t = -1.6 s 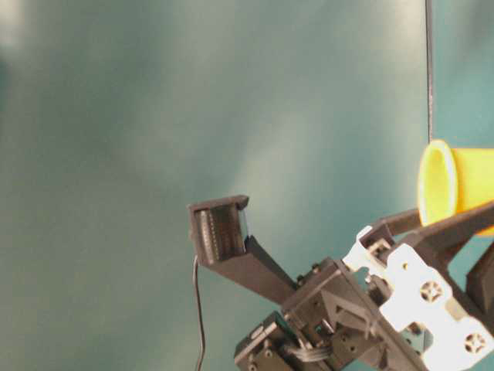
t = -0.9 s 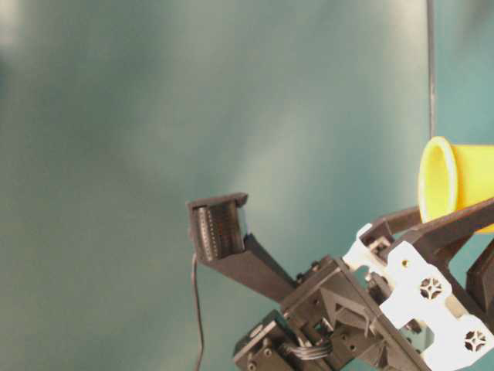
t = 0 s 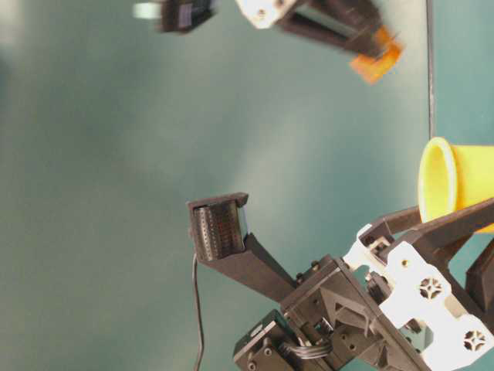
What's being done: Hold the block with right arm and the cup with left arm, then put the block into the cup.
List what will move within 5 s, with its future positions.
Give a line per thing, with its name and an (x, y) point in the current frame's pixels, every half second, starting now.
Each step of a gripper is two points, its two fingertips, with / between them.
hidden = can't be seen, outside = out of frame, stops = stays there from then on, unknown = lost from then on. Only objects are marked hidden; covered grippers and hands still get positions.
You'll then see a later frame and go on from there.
orange block: (376, 59) (347, 125) (362, 197) (411, 178) hidden hidden hidden hidden hidden hidden hidden
left gripper: (381, 56)/(387, 42) (353, 120)/(361, 110) (372, 190)/(377, 178) (390, 176)/(392, 165) (391, 176)/(394, 165) (395, 172)/(398, 162) stops

